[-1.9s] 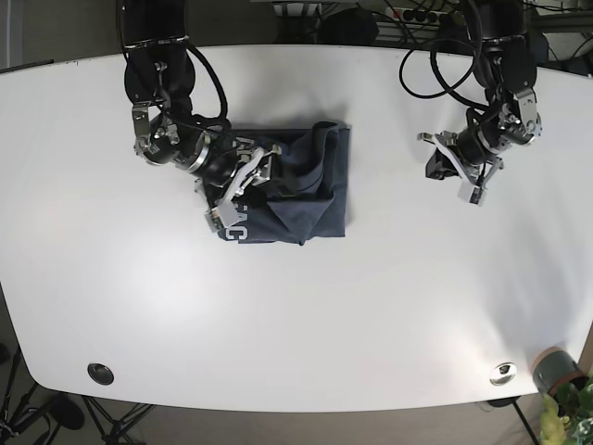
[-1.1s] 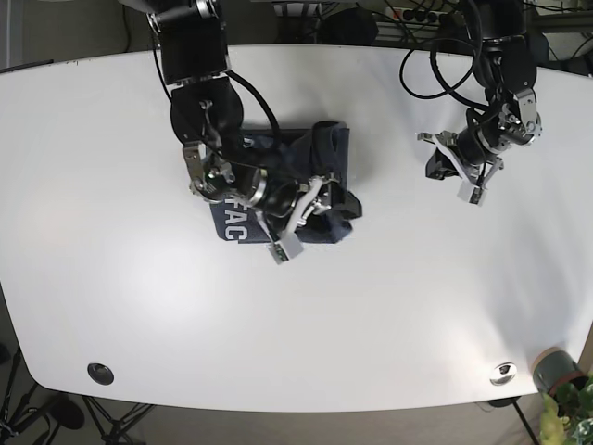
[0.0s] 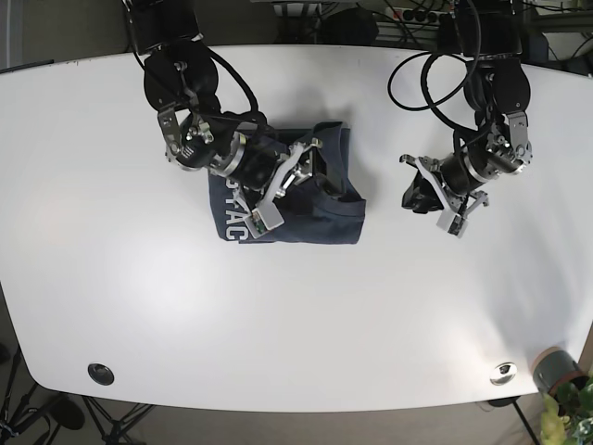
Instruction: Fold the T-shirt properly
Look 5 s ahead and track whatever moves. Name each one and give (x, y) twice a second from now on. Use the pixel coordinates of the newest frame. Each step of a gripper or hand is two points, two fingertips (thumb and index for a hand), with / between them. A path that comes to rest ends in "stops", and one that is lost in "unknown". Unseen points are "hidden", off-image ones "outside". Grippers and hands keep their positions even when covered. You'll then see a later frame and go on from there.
navy T-shirt with white lettering: (281, 185) (281, 185) (282, 185) (282, 188) (282, 190) (282, 190) (279, 195) (279, 200) (280, 201) (287, 204) (300, 203)
robot's left gripper: (418, 213)/(410, 209) (372, 235)/(358, 225) (332, 248)/(317, 239) (330, 254)/(317, 245) (341, 284)/(326, 273) (339, 207)/(325, 195) (347, 183)/(333, 173) (356, 198)/(343, 190) (358, 201)/(345, 192) (363, 212)/(349, 203) (367, 244)/(353, 235)
robot's right gripper: (338, 192)/(309, 207) (311, 162)/(290, 172) (279, 166)/(269, 169) (282, 158)/(272, 161) (277, 206)/(267, 211) (259, 237)/(249, 241) (237, 233)/(227, 235) (232, 235)/(223, 236) (226, 238)/(217, 240) (227, 231)/(217, 234) (239, 199)/(229, 203)

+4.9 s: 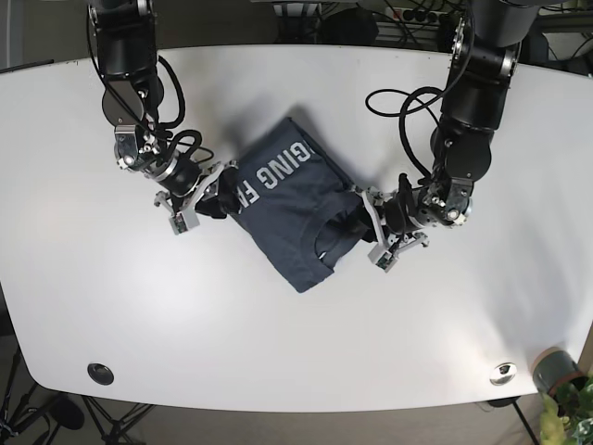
navy T-shirt with white lettering: (296, 204) (313, 199) (324, 198) (329, 210) (326, 206) (326, 206) (325, 212) (353, 218) (425, 226) (516, 205) (567, 183)
robot's left gripper: (368, 239)/(354, 230) (358, 261)/(344, 252) (347, 266)/(334, 257) (363, 291)/(349, 280) (381, 308)/(350, 288) (363, 280)/(324, 267) (345, 230)/(309, 217) (352, 220)/(317, 208) (450, 219)/(417, 213) (539, 199)/(509, 197) outside/(573, 169)
robot's right gripper: (234, 206)/(224, 210) (262, 169)/(252, 173) (286, 158)/(276, 162) (285, 162)/(274, 167) (279, 163)/(269, 168) (277, 169)/(267, 175) (248, 186)/(237, 189) (250, 185)/(240, 189) stops

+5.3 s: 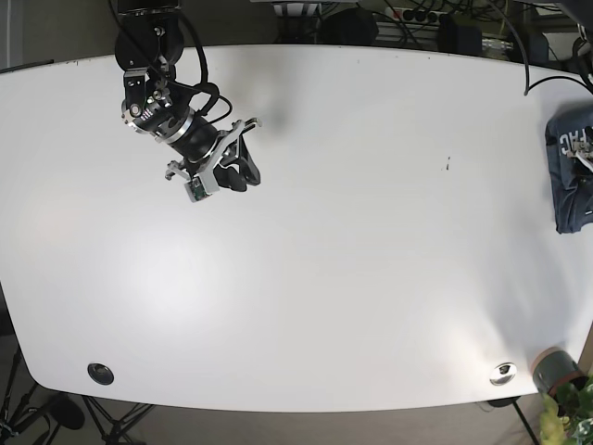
robot's left gripper: outside/(580, 171) outside/(572, 208) (530, 234)/(495, 228) (459, 199)/(420, 192) (433, 136)/(394, 128) (433, 92)/(394, 83) (434, 94)/(394, 85) (439, 141)/(398, 133) (442, 170)/(401, 163) (444, 182)/(403, 175) (447, 179)/(406, 173)
robot's right gripper: (255, 183)/(244, 188) (246, 195)/(235, 200) (220, 210)/(208, 216) (176, 185)/(164, 188) (182, 138)/(170, 141) (185, 97)/(173, 101) (187, 90)/(175, 93) (188, 134)/(176, 137) (205, 168)/(192, 172) (248, 210)/(225, 223) (316, 212)/(287, 238)

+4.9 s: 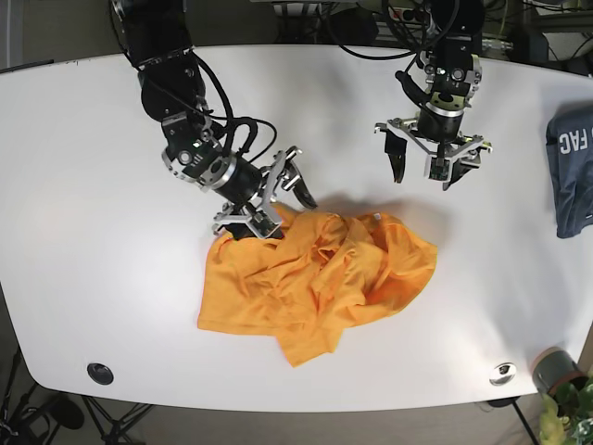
orange T-shirt: (309, 276) (309, 276) (309, 276) (309, 278) (308, 281) (300, 245) (292, 210) (283, 186) (284, 180) stops
robot's left gripper: (445, 181)/(404, 174) (459, 175)/(419, 170) (459, 172)/(419, 168) (457, 169)/(418, 164) (457, 169)/(418, 164) (459, 174)/(420, 169) (460, 175)/(422, 170) (461, 195)/(423, 191) (479, 209)/(439, 205) (504, 190)/(465, 191) (500, 176)/(462, 176)
robot's right gripper: (306, 214)/(276, 238) (338, 200)/(316, 231) (329, 211)/(307, 241) (343, 203)/(323, 232) (314, 236)/(310, 240) (303, 190)/(300, 192) (289, 142)/(285, 144) (308, 114)/(301, 120) (322, 128)/(295, 151) (326, 169)/(299, 195) (347, 215)/(322, 240)

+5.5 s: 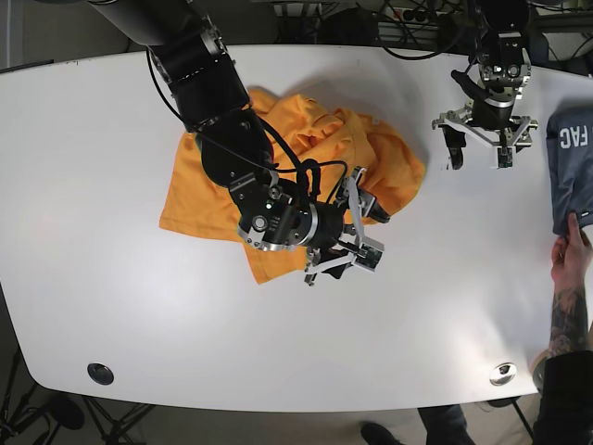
navy T-shirt with white lettering: (581, 169) (564, 207) (524, 287) (406, 434) hidden hidden hidden hidden hidden hidden hidden
orange T-shirt: (285, 178) (285, 178) (284, 178) (284, 178) (283, 178) (281, 213) (280, 248) (280, 280) (284, 296) (288, 310) (286, 310)
tattooed human hand: (573, 214)/(565, 227) (562, 255)/(552, 267) (524, 340)/(513, 350) outside outside outside outside outside outside outside outside
robot's left gripper: (499, 168)/(462, 169) (499, 167)/(462, 169) (499, 167)/(463, 168) (499, 166)/(463, 167) (499, 166)/(463, 167) (499, 166)/(463, 168) (486, 170)/(449, 170) (455, 184)/(416, 179) (433, 213)/(390, 208) (352, 238)/(302, 220) (289, 238)/(245, 209)
robot's right gripper: (382, 223)/(365, 253) (372, 212)/(359, 240) (376, 197)/(363, 224) (379, 194)/(365, 219) (361, 207)/(359, 210) (375, 254)/(375, 256) (350, 394)/(348, 396) outside outside outside outside

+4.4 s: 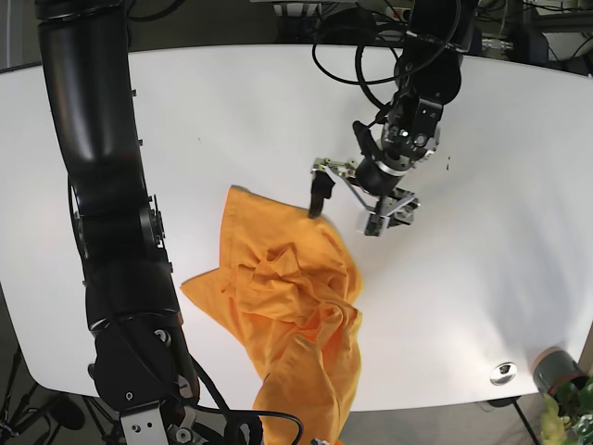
orange T-shirt: (288, 310) (286, 310) (285, 311) (285, 311) (284, 309) (282, 307) (284, 301) (285, 289) stops
robot's left gripper: (366, 237)/(315, 221) (304, 240)/(258, 215) (248, 224)/(209, 191) (248, 224)/(212, 192) (276, 226)/(247, 206) (287, 214)/(286, 214) (377, 221)/(376, 220) (405, 222)/(389, 217) (405, 203)/(374, 190) (404, 186)/(373, 174) (394, 191)/(365, 182)

